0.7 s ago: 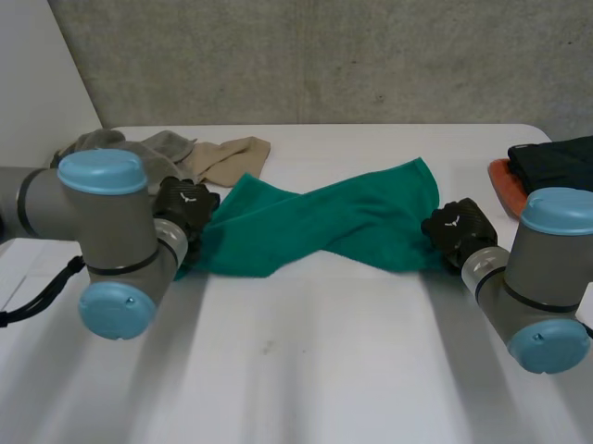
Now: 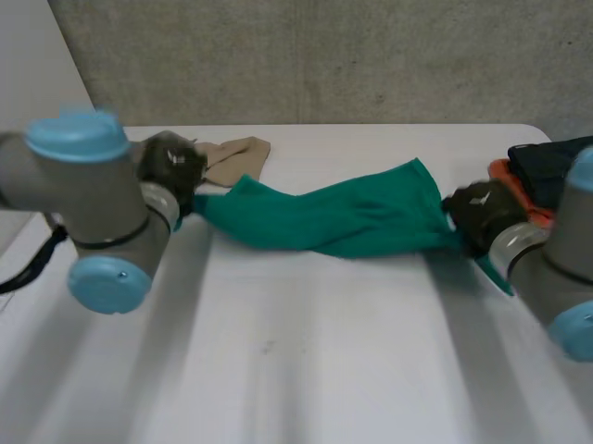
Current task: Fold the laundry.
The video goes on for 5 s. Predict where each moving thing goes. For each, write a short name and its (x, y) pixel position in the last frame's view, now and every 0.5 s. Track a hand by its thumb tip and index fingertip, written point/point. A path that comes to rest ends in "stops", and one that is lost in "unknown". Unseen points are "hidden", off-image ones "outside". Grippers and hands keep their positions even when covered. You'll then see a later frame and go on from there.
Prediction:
green towel: (341, 215) (344, 252) (342, 260) (339, 262) (336, 263) (328, 235) (320, 199) (326, 89) (341, 162) (346, 202) (349, 209)
left black-gloved robot hand: (189, 207)/(197, 190) (206, 171)/(214, 156) (220, 199)/(228, 183) (233, 243)/(242, 225) (246, 287)/(256, 267) (193, 210)/(202, 189) (123, 104)/(132, 81) (131, 35)/(137, 23) (165, 148)/(170, 135) (166, 184)/(170, 169) (164, 179)/(168, 164)
right black-gloved robot hand: (464, 244)/(453, 227) (478, 179)/(469, 161) (474, 185)/(465, 168) (466, 209)/(456, 192) (458, 234)/(447, 217) (509, 206)/(496, 187) (576, 166)/(560, 142) (545, 91)/(534, 68) (482, 208)/(473, 189) (478, 259)/(469, 227) (481, 273)/(468, 239)

